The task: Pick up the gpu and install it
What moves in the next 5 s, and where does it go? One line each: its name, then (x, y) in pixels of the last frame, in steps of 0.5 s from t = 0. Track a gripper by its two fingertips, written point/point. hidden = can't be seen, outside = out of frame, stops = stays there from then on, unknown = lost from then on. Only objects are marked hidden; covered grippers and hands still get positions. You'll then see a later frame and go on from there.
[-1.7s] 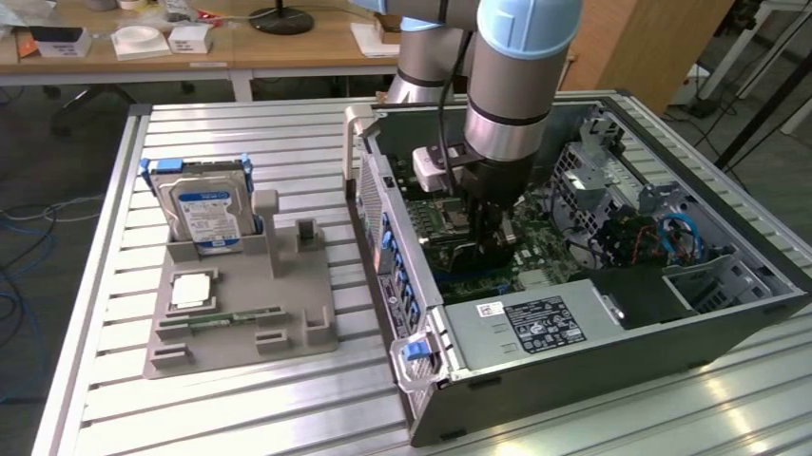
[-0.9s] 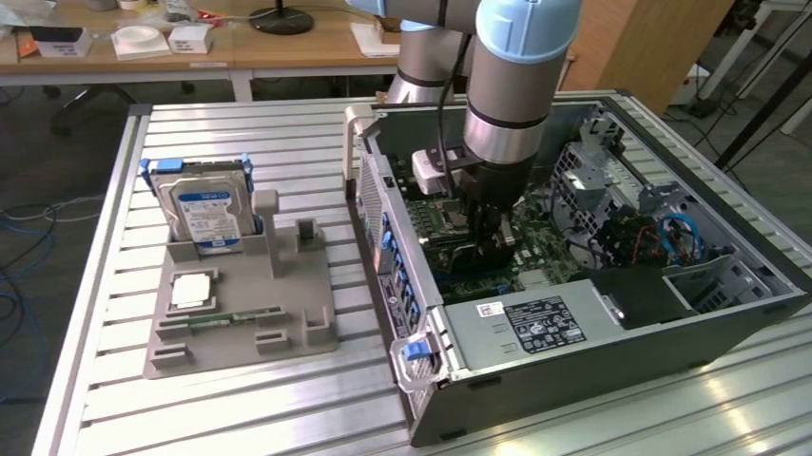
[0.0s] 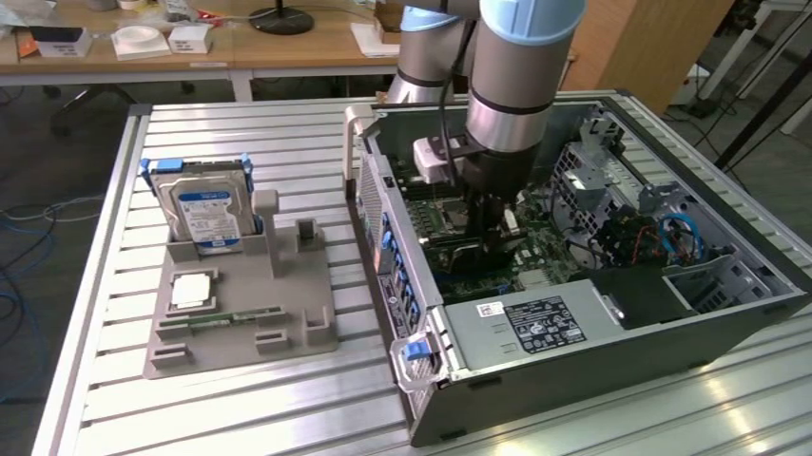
gripper: (474, 237)/(484, 257) (477, 226)/(488, 247) (473, 222)/(484, 243) (469, 223)/(479, 244) stops

